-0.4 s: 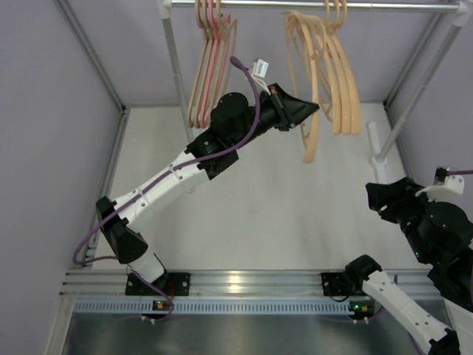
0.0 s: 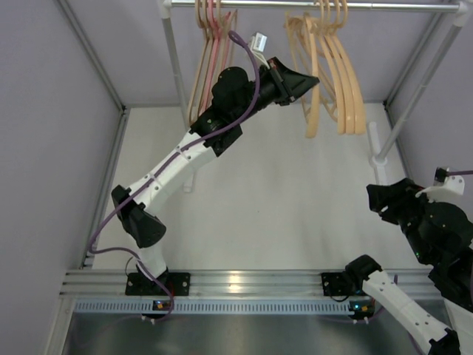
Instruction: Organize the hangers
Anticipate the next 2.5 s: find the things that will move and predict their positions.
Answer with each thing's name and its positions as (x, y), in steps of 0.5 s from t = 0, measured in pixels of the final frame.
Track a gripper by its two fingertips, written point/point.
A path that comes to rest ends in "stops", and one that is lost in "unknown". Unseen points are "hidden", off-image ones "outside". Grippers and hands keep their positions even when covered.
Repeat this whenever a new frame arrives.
robot's left gripper: (316, 78)/(316, 78) (316, 71)/(316, 71) (310, 70)/(310, 70) (310, 75)/(312, 74) (304, 99)/(309, 97) (302, 184)/(311, 192)
robot's right gripper: (370, 185)/(383, 190) (372, 185)/(385, 190) (372, 186)/(385, 191) (373, 186)/(386, 191) (372, 186)/(387, 192) (363, 186)/(391, 196)

